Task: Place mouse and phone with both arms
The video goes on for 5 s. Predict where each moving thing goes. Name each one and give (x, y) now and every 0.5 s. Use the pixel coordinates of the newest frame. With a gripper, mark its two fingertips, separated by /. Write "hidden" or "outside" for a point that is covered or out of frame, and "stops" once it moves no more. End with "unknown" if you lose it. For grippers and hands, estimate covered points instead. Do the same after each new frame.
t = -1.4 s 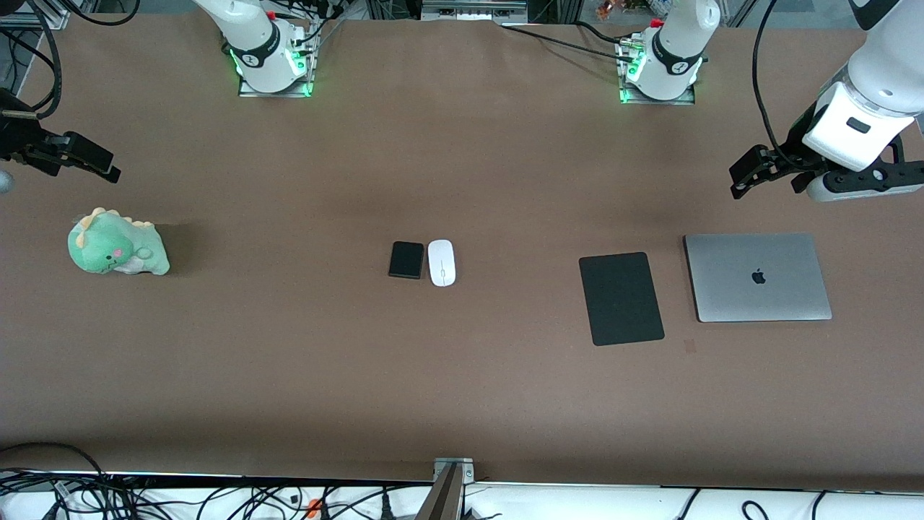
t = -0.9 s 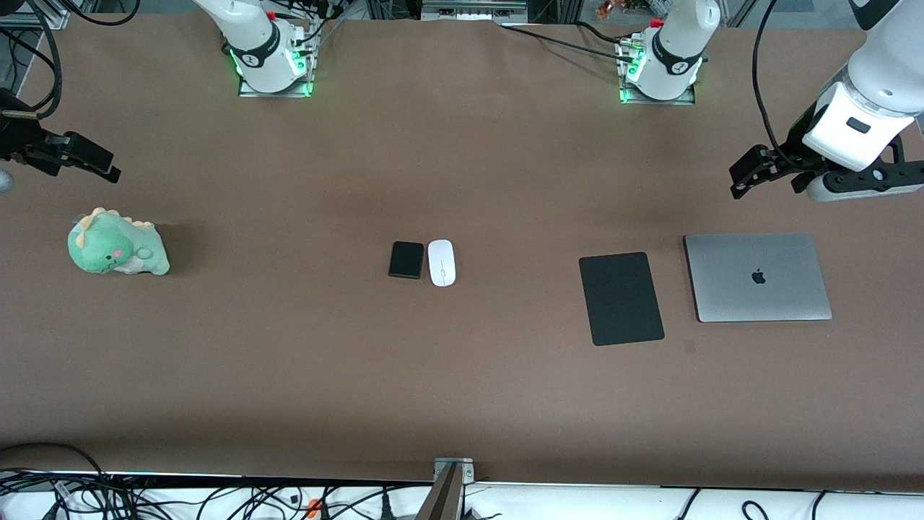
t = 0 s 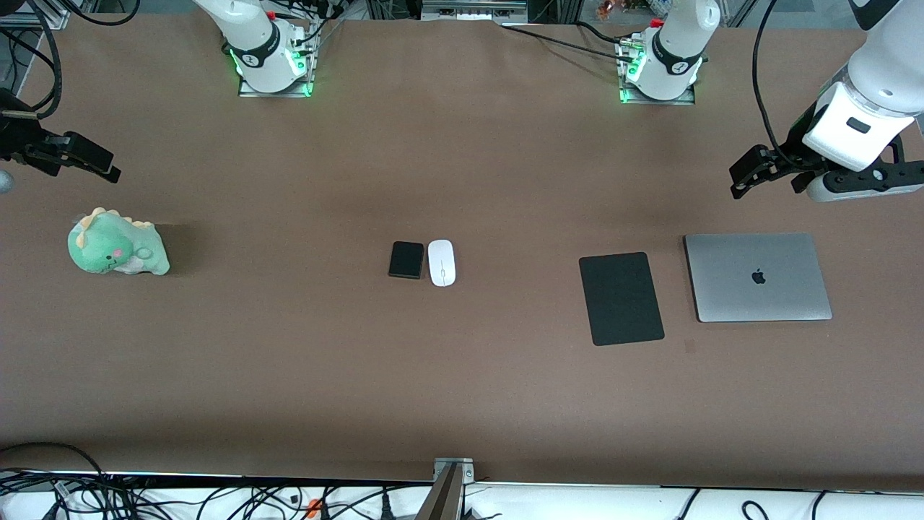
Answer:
robot's left gripper: (735, 193)/(792, 187) (719, 190)/(776, 186) (683, 204)/(736, 202) (648, 208)/(699, 209) (539, 224)/(585, 221) (466, 250)/(506, 244) (438, 260)/(475, 252) (427, 261)/(463, 253) (429, 264)/(464, 256) (434, 264)/(458, 259) (450, 281)/(474, 279)
robot's right gripper: (60, 171)/(115, 178) (63, 172)/(118, 178) (80, 181)/(133, 187) (111, 203)/(160, 208) (137, 236)/(182, 241) (201, 259)/(241, 268) (256, 263)/(294, 277) (275, 264)/(313, 278) (277, 264)/(315, 277) (277, 264)/(315, 278) (281, 271)/(320, 280)

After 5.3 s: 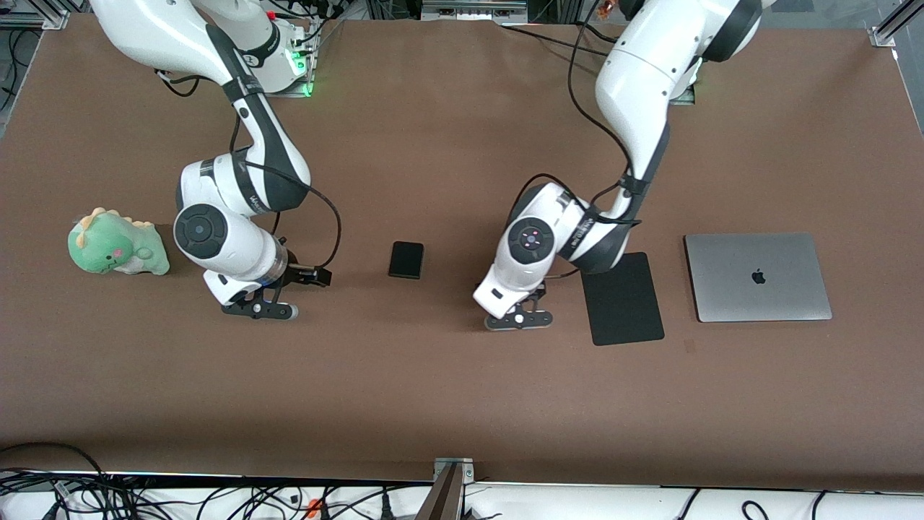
small black phone: (406, 260) (406, 260) (406, 260) (406, 260) (406, 260) (406, 260) (396, 263) (334, 279) (251, 279) (220, 269) (218, 269)
robot's left gripper: (491, 301)/(516, 299) (553, 289)/(578, 291) (610, 278)/(635, 281) (616, 283)/(641, 286) (618, 288)/(654, 291) (636, 291)/(676, 294) (671, 271)/(718, 273) (708, 230)/(763, 232) (736, 176)/(796, 177) (736, 184)/(794, 183) (748, 189)/(807, 188)
robot's right gripper: (281, 278)/(322, 282) (324, 274)/(364, 278) (371, 265)/(409, 271) (384, 262)/(421, 269) (390, 259)/(426, 264) (392, 261)/(423, 265) (375, 266)/(405, 271) (315, 284)/(347, 284) (231, 281)/(264, 283) (204, 270)/(235, 272) (200, 270)/(236, 271)

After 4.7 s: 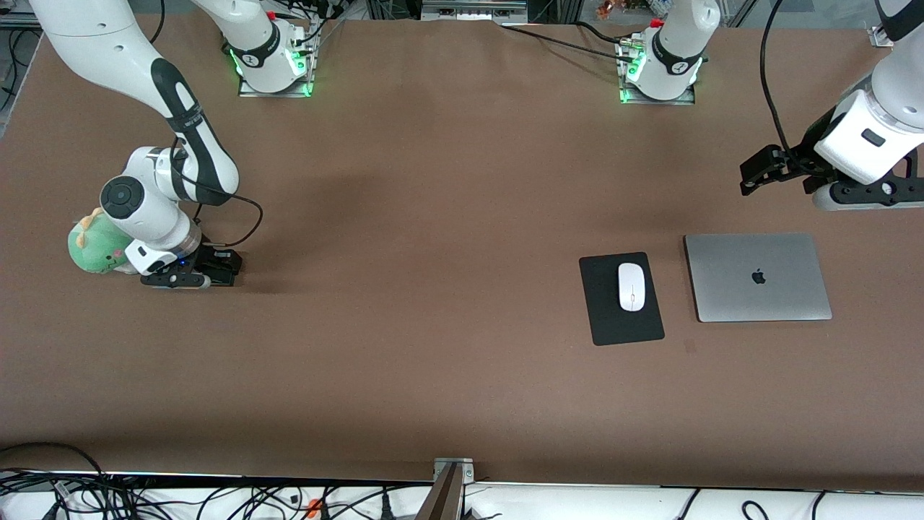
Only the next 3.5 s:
robot's left gripper: (744, 189)/(803, 187) (761, 190)/(820, 189) (782, 191)/(841, 188) (778, 183)/(837, 180) (769, 179)/(829, 178) (778, 167)/(838, 165) (784, 156)/(848, 156) (805, 153)/(870, 152)
robot's right gripper: (204, 271)/(234, 272) (199, 268)/(236, 269) (175, 270)/(215, 272) (136, 230)/(181, 231) (69, 163)/(120, 164) stops

